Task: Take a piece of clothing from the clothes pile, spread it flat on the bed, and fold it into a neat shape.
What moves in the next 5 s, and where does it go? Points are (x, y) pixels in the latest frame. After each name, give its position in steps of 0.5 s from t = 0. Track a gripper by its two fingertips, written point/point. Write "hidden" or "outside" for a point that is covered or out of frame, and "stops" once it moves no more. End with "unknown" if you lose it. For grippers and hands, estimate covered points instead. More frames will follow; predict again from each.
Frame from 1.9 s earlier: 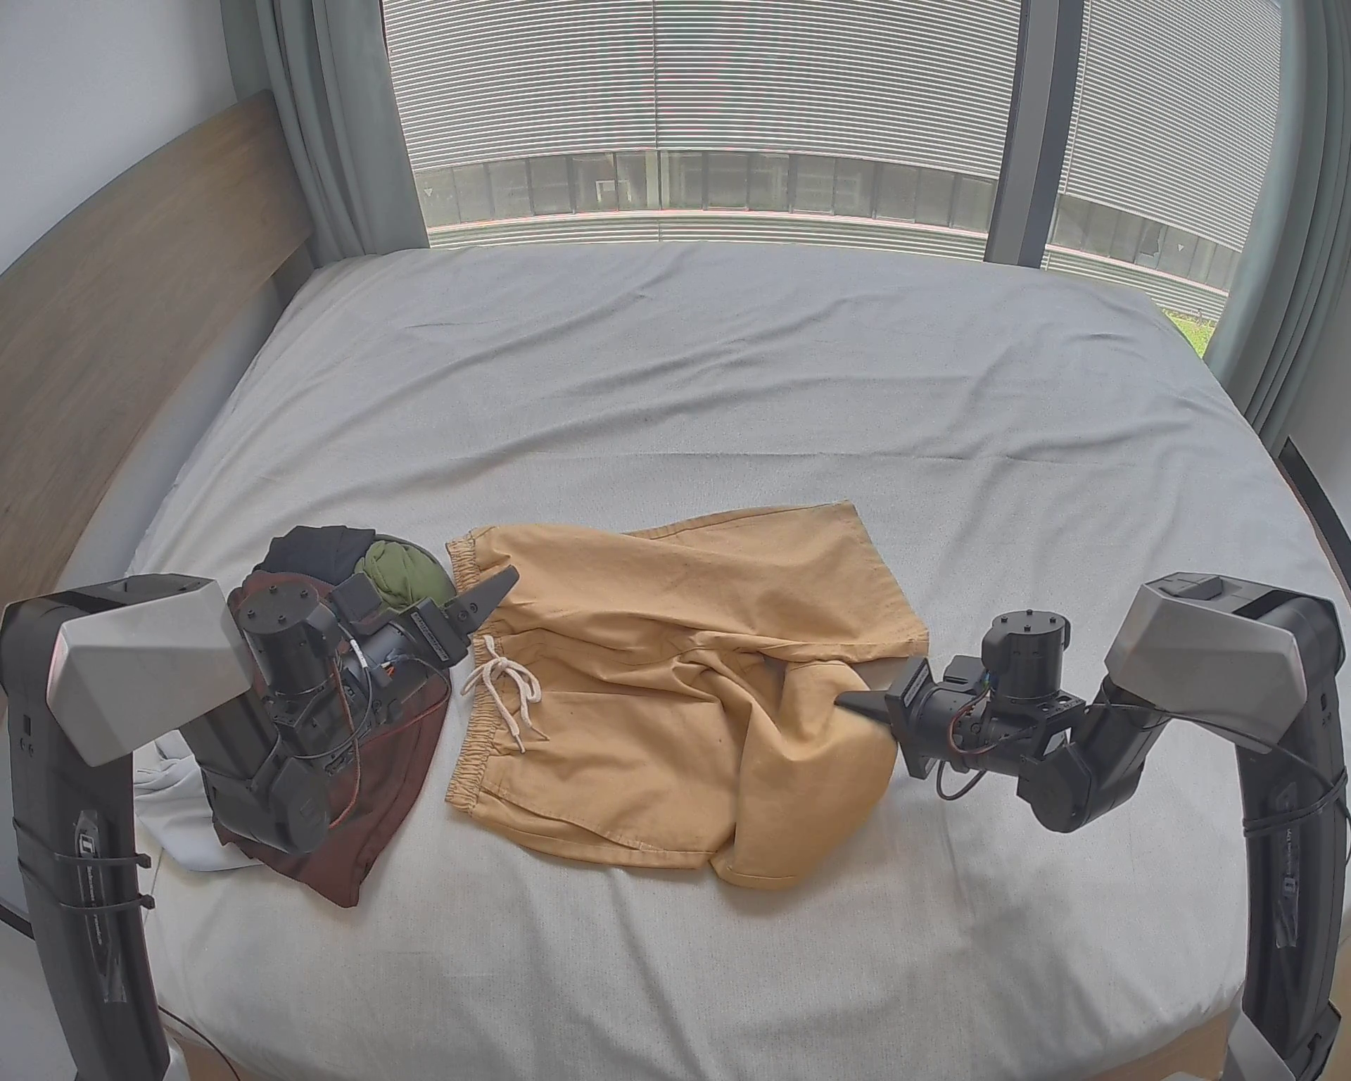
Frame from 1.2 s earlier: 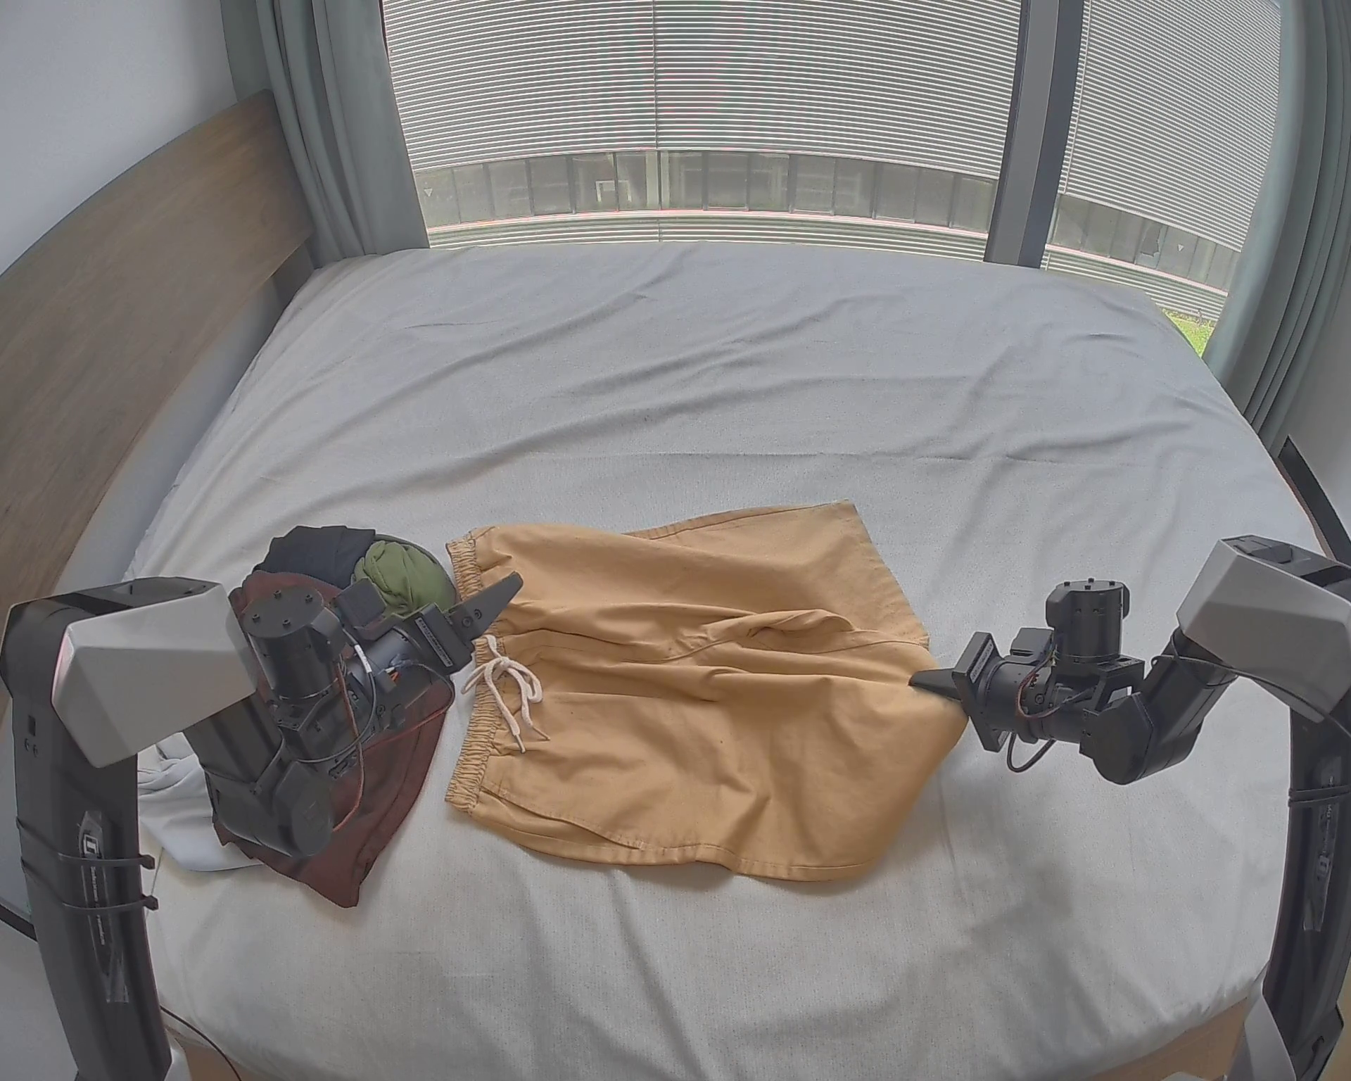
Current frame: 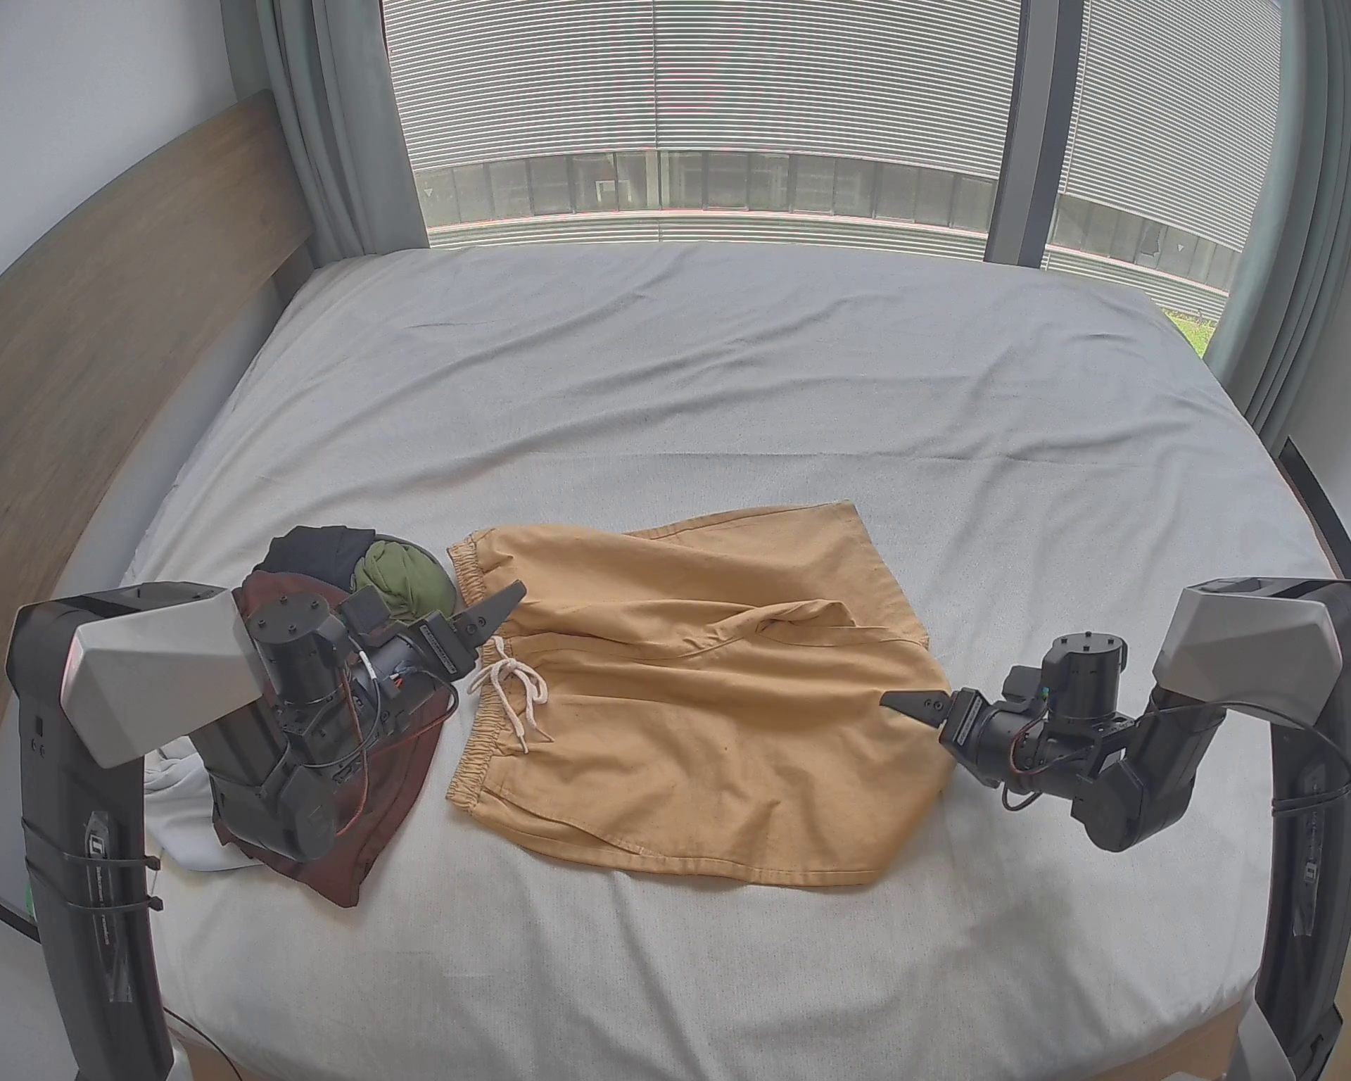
robot's right gripper: (887, 693)/(933, 735) (867, 732)/(908, 773) (904, 703)/(941, 749) (909, 715)/(949, 750) (905, 696)/(944, 725) (895, 727)/(917, 749) (896, 751)/(918, 773) (910, 749)/(931, 772) (908, 774)/(937, 782) (898, 819)/(935, 801) (891, 860)/(927, 838)

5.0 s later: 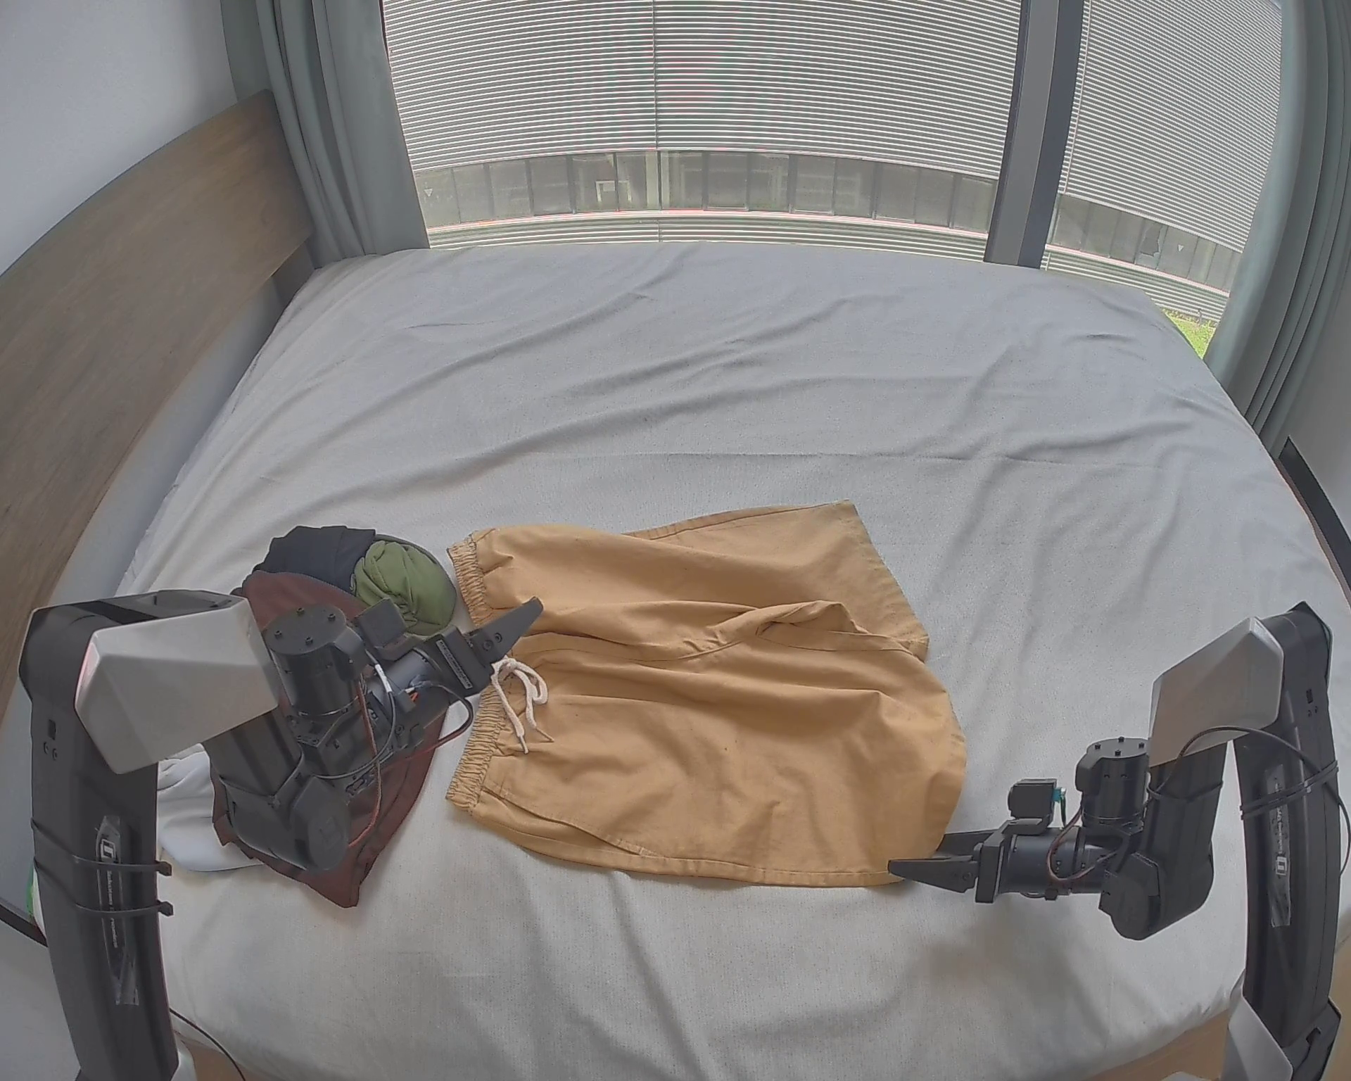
tan drawstring shorts: (709, 701) (711, 703) (711, 703) (713, 704) (713, 705) (713, 705) (713, 705) (709, 716) (705, 727) stops
robot's left gripper: (479, 629)/(536, 604) (481, 631)/(537, 606) (480, 631)/(536, 606) (459, 695)/(520, 675) (427, 760)/(485, 737) (451, 792)/(508, 765) (475, 783)/(488, 776) (464, 815)/(469, 812) (439, 841)/(444, 840) (439, 846)/(444, 844) (403, 830)/(465, 812)
robot's right gripper: (891, 860)/(927, 838) (908, 874)/(941, 849) (929, 861)/(930, 860) (947, 866)/(949, 865) (957, 868)/(959, 867) (958, 866)/(959, 866) (957, 867)/(959, 867) (963, 876)/(964, 875) (967, 893)/(968, 892) (966, 897)/(968, 895) (962, 843)/(1002, 827)

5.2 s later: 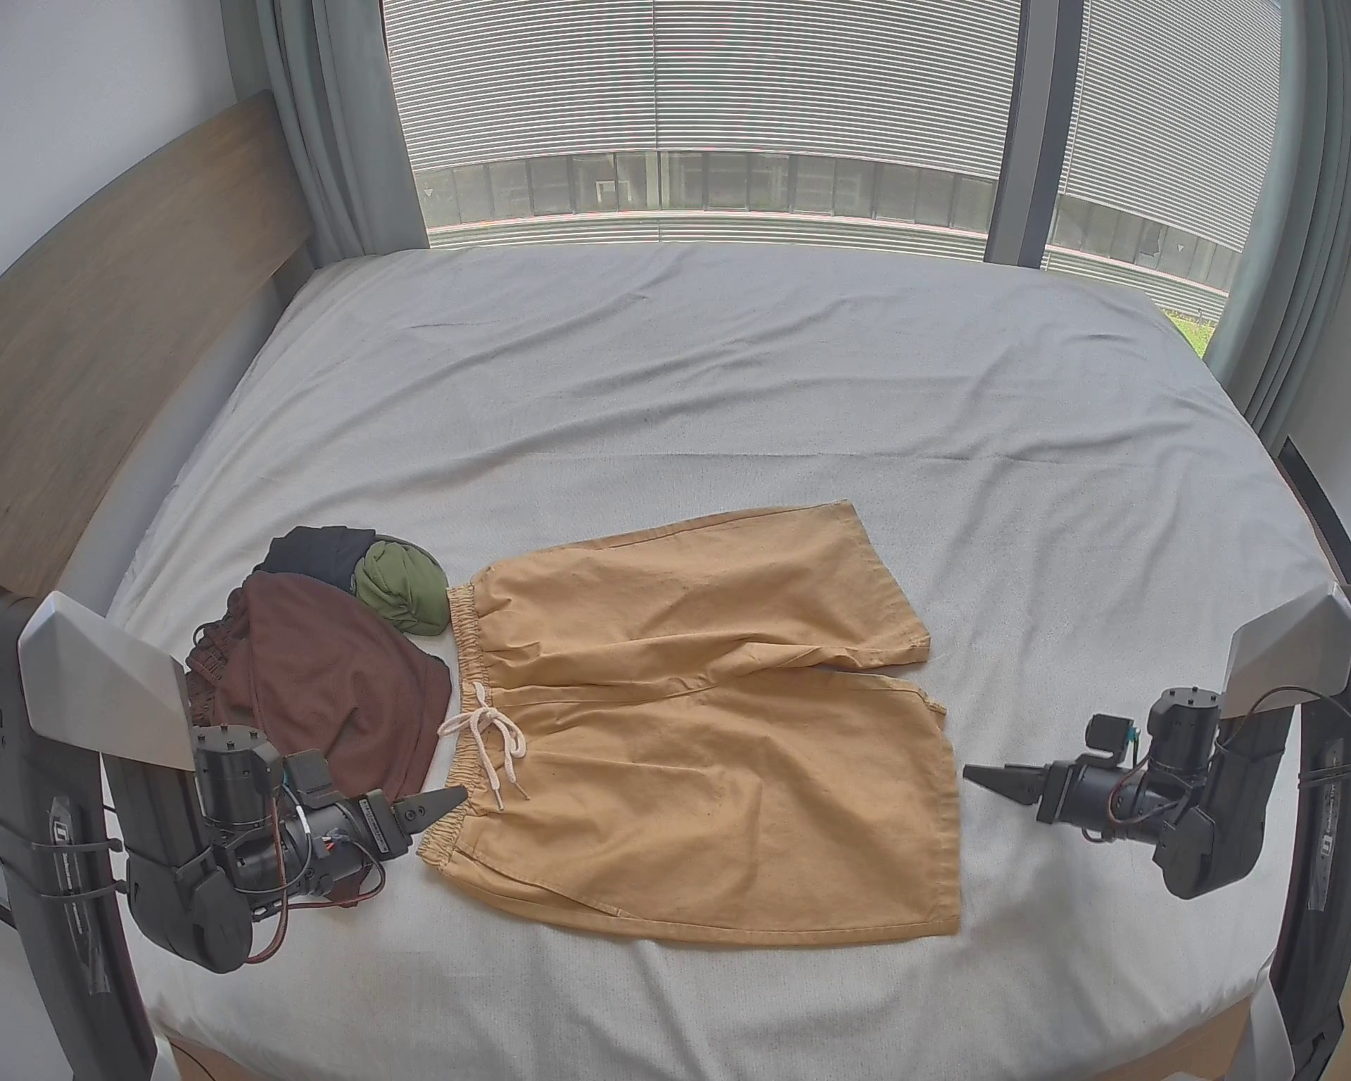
robot's left gripper: (399, 809)/(461, 792) (402, 798)/(465, 781) (405, 800)/(468, 783) (409, 804)/(472, 788) (410, 805)/(473, 789) (416, 814)/(480, 798) (438, 856)/(504, 845) (441, 870)/(509, 862) stops
robot's right gripper: (968, 774)/(1008, 770) (943, 692)/(977, 711) (921, 696)/(956, 720) (915, 694)/(949, 720) (911, 700)/(939, 720) (930, 709)/(932, 710) (930, 709)/(932, 710) (917, 686)/(950, 711) (924, 686)/(949, 711) (937, 699)/(938, 701) (951, 676)/(953, 678)

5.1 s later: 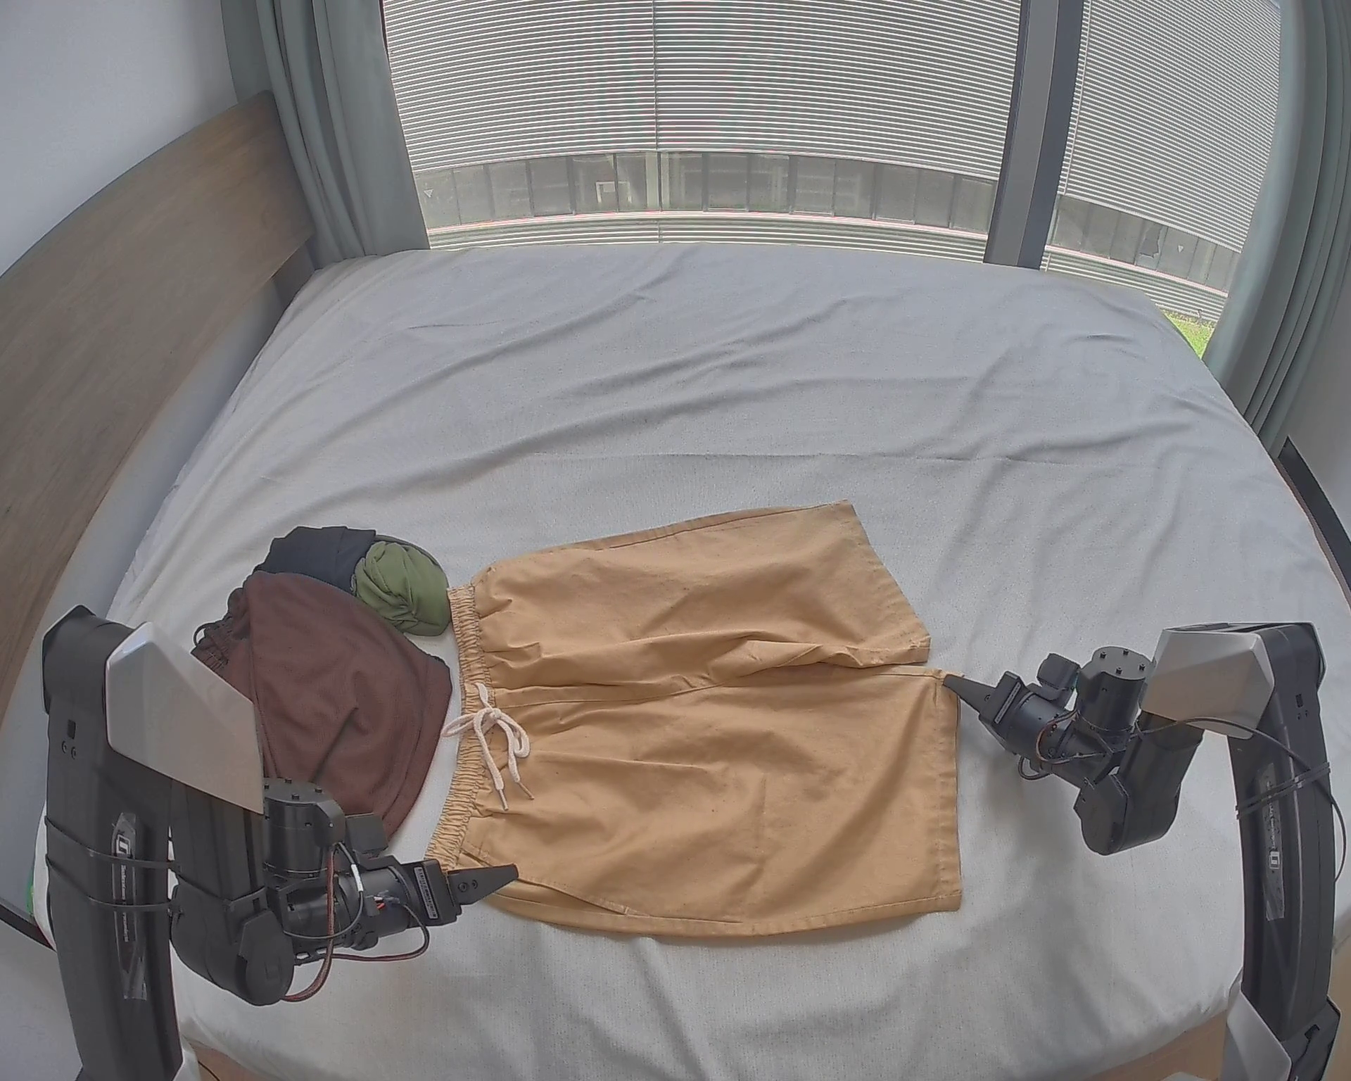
robot's left gripper: (444, 879)/(513, 870) (436, 871)/(504, 861) (416, 860)/(482, 846) (423, 854)/(484, 840) (450, 849)/(455, 848) (451, 850)/(456, 849) (451, 851)/(456, 850) (451, 851)/(456, 850) (451, 852)/(456, 851) (451, 853)/(456, 852) (443, 875)/(448, 874)
robot's right gripper: (952, 675)/(954, 677) (941, 654)/(970, 683) (946, 655)/(988, 676) (952, 647)/(994, 669) (959, 687)/(1005, 704) (954, 811)/(1006, 809) (923, 862)/(976, 859) (902, 897)/(956, 896) (916, 893)/(940, 893) (933, 890)/(935, 890) (944, 896)/(947, 896)

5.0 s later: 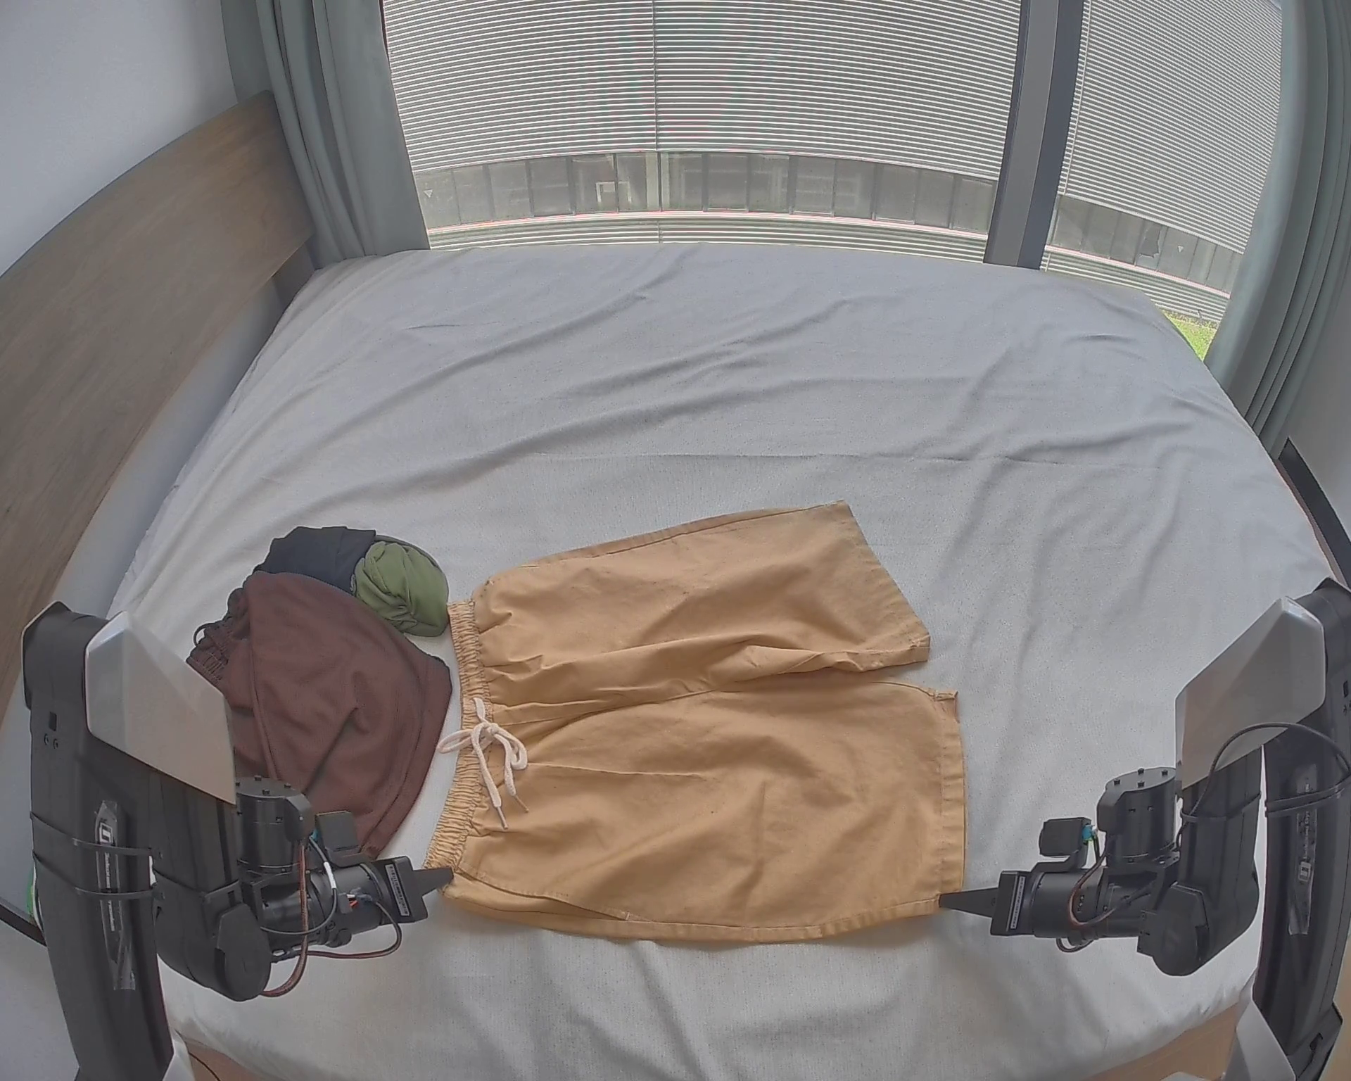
tan drawstring shorts: (703, 737) (703, 750) (702, 739) (699, 706) (704, 679) (714, 660) (715, 643) (714, 632) (710, 626) (706, 625) (698, 627)
robot's left gripper: (444, 873)/(449, 873) (438, 897)/(444, 897) (443, 869)/(449, 869) (460, 807)/(465, 805) (455, 767)/(460, 765) (449, 739)/(454, 736) (441, 705)/(445, 702) (439, 687)/(443, 683) (438, 666)/(441, 662) (437, 653)/(440, 648) (438, 652)/(441, 648)
robot's right gripper: (943, 895)/(946, 895) (962, 919)/(965, 918) (965, 861)/(968, 860) (972, 755)/(975, 755) (965, 673)/(968, 673) (963, 587)/(965, 588) (954, 512)/(957, 513) (940, 478)/(943, 479) (919, 463)/(922, 464) (902, 468)/(905, 469) (891, 470)/(894, 471)

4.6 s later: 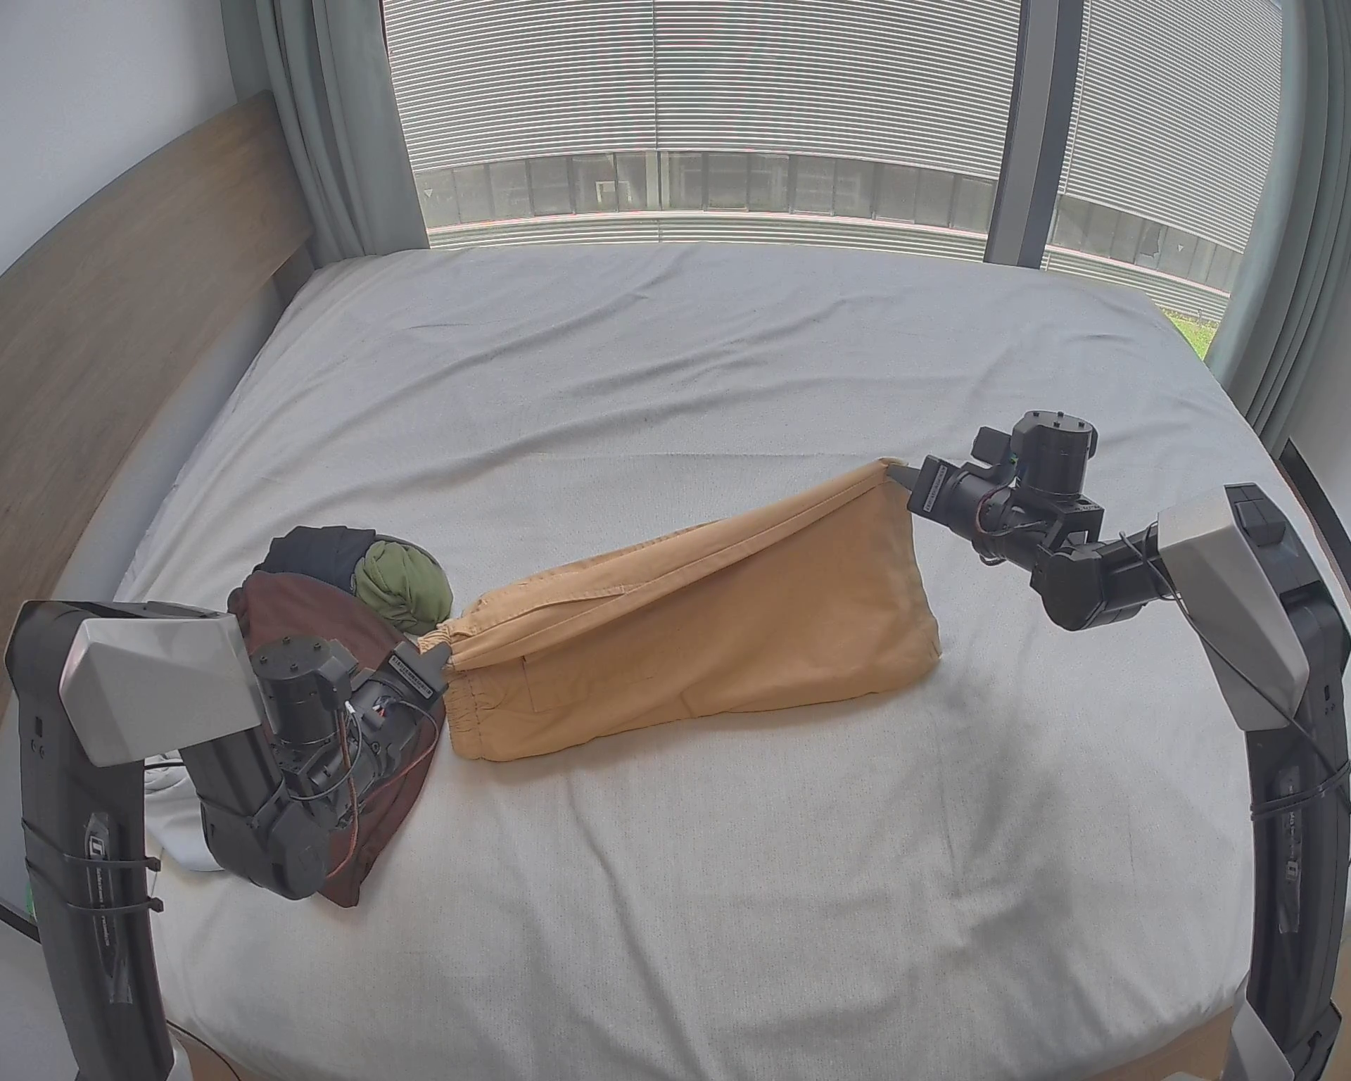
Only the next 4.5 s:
robot's left gripper: (436, 651)/(440, 647) (436, 653)/(442, 646) (395, 653)/(440, 594) (416, 662)/(465, 604) (429, 681)/(489, 634) (430, 693)/(492, 648) stops
robot's right gripper: (900, 465)/(903, 467) (890, 473)/(893, 474) (863, 443)/(918, 469) (879, 522)/(935, 548) (909, 592)/(957, 619) (896, 647)/(945, 673) (878, 671)/(927, 697) (841, 642)/(892, 672) (797, 624)/(847, 660) (800, 631)/(846, 665)

